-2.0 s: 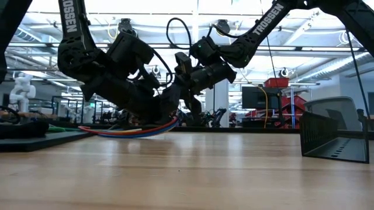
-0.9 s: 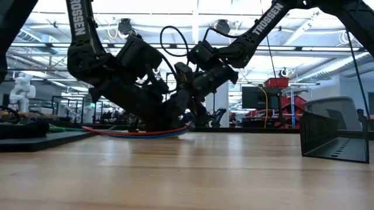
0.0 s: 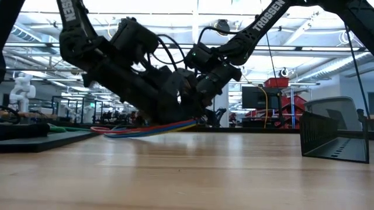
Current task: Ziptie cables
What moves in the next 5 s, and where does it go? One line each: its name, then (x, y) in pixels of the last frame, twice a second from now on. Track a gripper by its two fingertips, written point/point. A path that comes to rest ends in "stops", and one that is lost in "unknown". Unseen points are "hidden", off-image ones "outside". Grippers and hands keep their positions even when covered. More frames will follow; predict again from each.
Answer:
robot's left gripper: (188, 128)/(193, 125) (165, 129)/(169, 127) (162, 131)/(165, 130) (164, 126)/(167, 126) (165, 125)/(168, 124) (163, 126)/(166, 125) (160, 128)/(163, 128) (158, 129)/(161, 129) (158, 130)/(160, 130) (159, 129)/(162, 129) (164, 117)/(167, 116)
robot's right gripper: (172, 123)/(172, 123) (174, 132)/(174, 132) (155, 126)/(155, 126) (152, 122)/(152, 122) (152, 120)/(152, 120) (148, 119)/(156, 130) (157, 122)/(168, 136) (170, 120)/(180, 132) (169, 79)/(177, 93) (204, 104)/(215, 110) (197, 128)/(208, 133)

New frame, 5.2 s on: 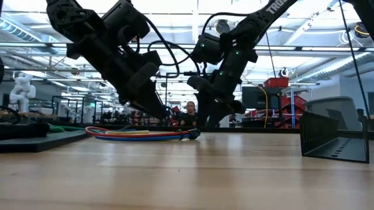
black zip tie: (167, 114) (171, 114) (175, 114) (176, 114) (176, 113) (178, 113) (180, 112) (180, 111) (181, 109) (188, 101) (196, 87)
robot's left gripper: (163, 118)/(167, 117) (170, 127)/(175, 124) (173, 127)/(177, 122) (171, 137)/(175, 133) (175, 133)/(179, 128) (178, 131)/(183, 124) (180, 130)/(184, 123) (180, 135)/(185, 131) (180, 136)/(183, 134) (189, 104)/(189, 104) (197, 92)/(197, 92)
robot's right gripper: (197, 125)/(207, 130) (193, 113)/(203, 119) (192, 112)/(202, 117) (191, 111)/(201, 117) (190, 110)/(199, 116) (186, 107)/(195, 113) (182, 97)/(191, 104) (189, 62)/(197, 71) (190, 62)/(198, 71) (228, 97)/(236, 100) (213, 112)/(221, 122)

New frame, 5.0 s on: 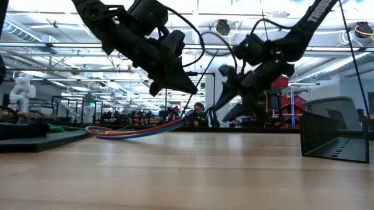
bundle of red, blue and yellow cables: (141, 130) (144, 128) (142, 132) (137, 133) (137, 128) (137, 127) (133, 129) (130, 129) (132, 129) (132, 130) (133, 133)
black zip tie: (196, 87) (203, 72) (191, 75) (175, 85) (175, 78) (173, 76) (169, 77) (166, 73) (165, 75) (169, 63) (171, 70)
robot's left gripper: (197, 92)/(197, 92) (204, 80)/(204, 80) (181, 105)/(181, 105) (177, 94)/(177, 94) (179, 77)/(179, 77) (177, 79)/(177, 79) (171, 82)/(171, 82) (166, 97)/(166, 97) (164, 99)/(164, 99) (174, 77)/(174, 77) (172, 90)/(172, 90)
robot's right gripper: (213, 112)/(221, 122) (185, 115)/(194, 127) (185, 119)/(195, 134) (176, 120)/(187, 132) (173, 131)/(177, 135) (167, 134)/(167, 134) (170, 139)/(174, 145) (162, 127)/(165, 135) (162, 127)/(165, 135) (165, 138)/(169, 145) (169, 146)/(172, 151)

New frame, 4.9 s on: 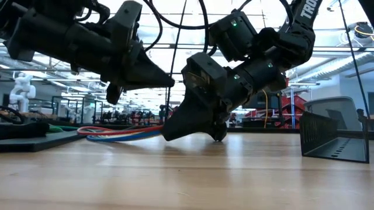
black zip tie: (172, 68) (165, 81) (165, 84) (165, 83) (164, 83) (164, 82) (164, 82) (164, 83) (164, 83) (164, 82) (165, 79)
robot's left gripper: (174, 84)/(175, 84) (168, 92)/(168, 92) stops
robot's right gripper: (167, 144)/(171, 149) (171, 146)/(173, 150) (174, 131)/(175, 139) (169, 137)/(172, 143) (153, 143)/(156, 147) (167, 149)/(170, 152) (164, 138)/(164, 142) (165, 137)/(165, 141) (164, 141)/(165, 145) (162, 139)/(163, 143) (158, 135)/(158, 138)

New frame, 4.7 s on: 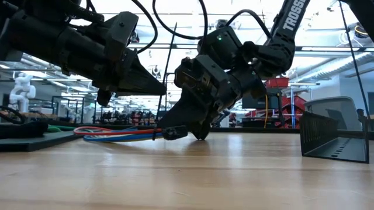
bundle of red, blue and yellow cables: (130, 134) (127, 130) (123, 126) (124, 124) (127, 122) (128, 123) (128, 125) (129, 130) stops
black zip tie: (164, 81) (165, 77) (166, 73) (161, 70) (153, 68) (154, 72) (156, 77) (159, 83) (157, 87) (155, 91) (154, 93)
robot's left gripper: (167, 91)/(167, 91) (167, 91)/(167, 91) (168, 88)/(168, 88) (170, 51)/(170, 51) (153, 86)/(153, 86) (151, 90)/(151, 90) (163, 78)/(163, 78) (156, 93)/(156, 93) (158, 89)/(158, 89) stops
robot's right gripper: (160, 137)/(160, 141) (155, 136)/(155, 137) (149, 140)/(149, 140) (150, 146)/(150, 146) (165, 158)/(165, 159) (232, 153)/(233, 156) (196, 127)/(199, 133) (186, 119)/(187, 127) (167, 132)/(168, 139) (166, 141)/(167, 147) (164, 151)/(165, 153)

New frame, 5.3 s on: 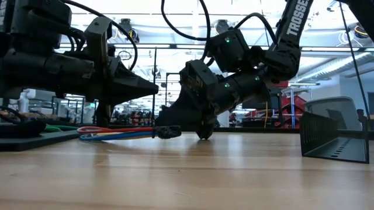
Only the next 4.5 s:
robot's right gripper: (163, 152)/(165, 156) (161, 153)/(165, 159) (185, 134)/(185, 142) (187, 164)/(190, 168) (190, 155)/(193, 158) (170, 151)/(173, 156) (175, 119)/(174, 124) (164, 128)/(164, 132) (180, 76)/(179, 81) outside

